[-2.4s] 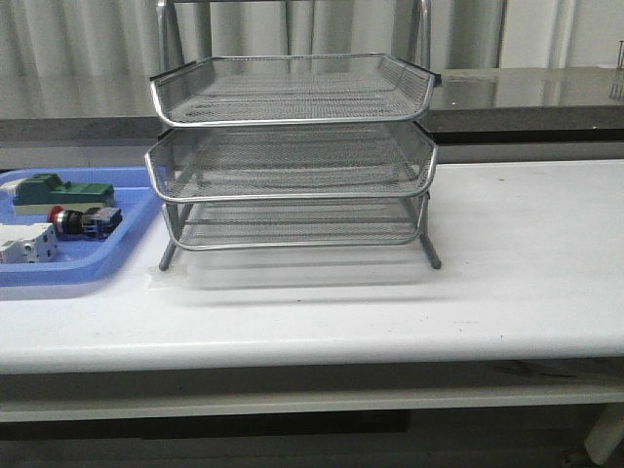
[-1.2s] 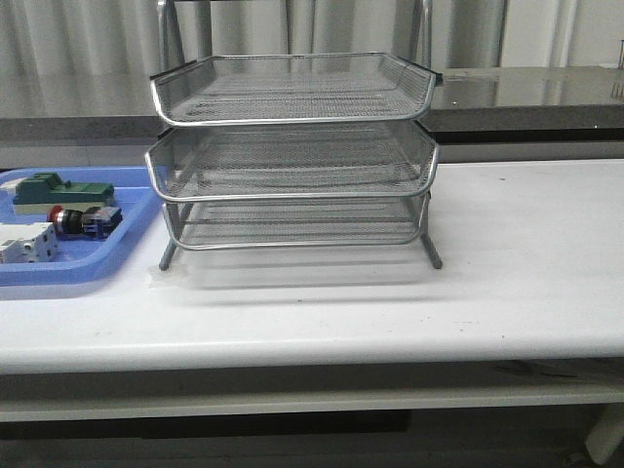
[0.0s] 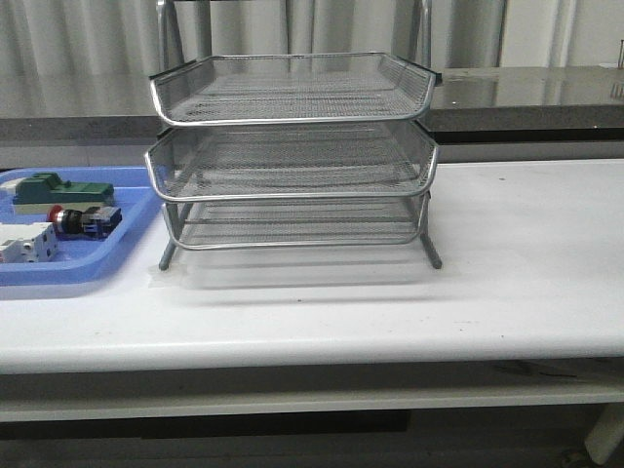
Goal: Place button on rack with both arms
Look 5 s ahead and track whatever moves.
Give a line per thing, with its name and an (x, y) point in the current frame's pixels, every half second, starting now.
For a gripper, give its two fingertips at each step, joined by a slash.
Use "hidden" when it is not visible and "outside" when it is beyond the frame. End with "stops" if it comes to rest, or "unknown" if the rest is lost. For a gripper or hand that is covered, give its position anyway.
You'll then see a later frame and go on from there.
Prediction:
silver mesh rack tray: (292, 161) (292, 161) (292, 161) (291, 161) (290, 162) (290, 166) (291, 187) (288, 199) stops
robot's right gripper: outside (558, 129)/(603, 161) (446, 145)/(479, 173) (397, 159)/(424, 186) (381, 179)/(393, 193) (387, 204)/(397, 217) (418, 238)/(431, 253) (418, 248)/(461, 287) (448, 205)/(498, 237) outside outside

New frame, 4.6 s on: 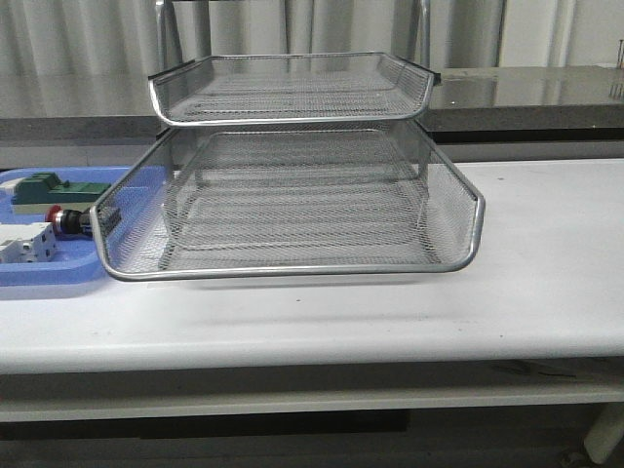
robot's left gripper: outside outside outside outside outside outside outside outside outside outside (32, 118)/(58, 145)

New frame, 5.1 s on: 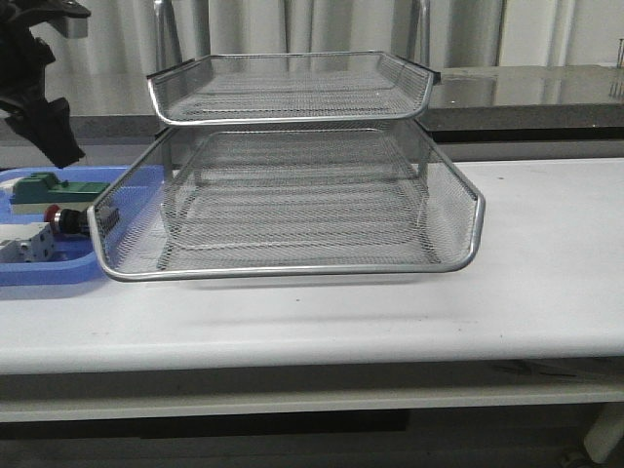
red-capped push button: (85, 221) (85, 221) (85, 221) (84, 220) (80, 215) (77, 211) (60, 151) (41, 77) (21, 3) (170, 70) (271, 149)
robot's left gripper: (42, 131)/(66, 157) (86, 188)/(104, 215) (97, 196)/(115, 223) (89, 199)/(107, 226) (89, 212)/(97, 225) (87, 211)/(94, 222) (83, 135)/(91, 145) (49, 60)/(60, 69) outside (193, 9)/(200, 18) (311, 138)/(319, 151)

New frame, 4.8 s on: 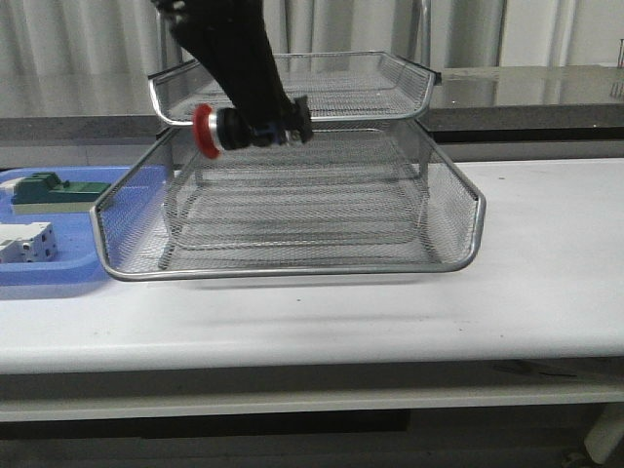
red-capped push button: (253, 126) (288, 173) (288, 179) (289, 193) (290, 203) stops
robot's left gripper: (282, 102)/(289, 114) (319, 151)/(327, 165) (314, 151)/(325, 170) (312, 145)/(326, 171) (273, 63)/(291, 80) (75, 8)/(96, 19) outside outside outside outside outside

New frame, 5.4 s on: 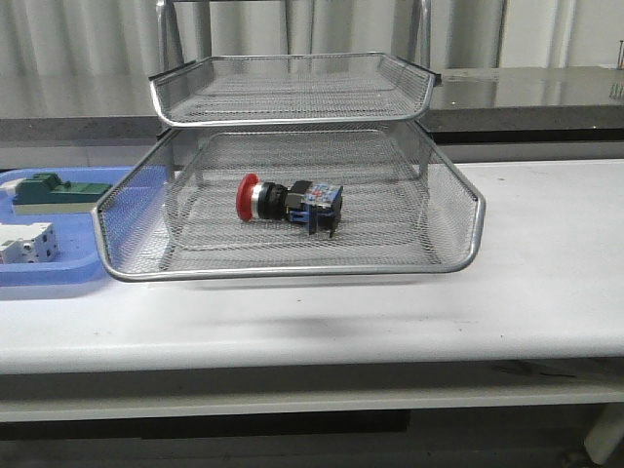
red-capped push button: (290, 203) (290, 203) (290, 203) (290, 203) (292, 180) (294, 164) (296, 154) stops
silver mesh rack tray: (288, 199) (288, 199) (288, 199) (288, 199) (292, 181) (293, 167) (293, 158) stops
robot's right gripper: outside outside (454, 308)/(454, 308) (333, 353)/(333, 353) (336, 299)/(336, 299) (367, 235)/(367, 235) (382, 234)/(382, 234) (499, 142)/(499, 142) outside outside outside

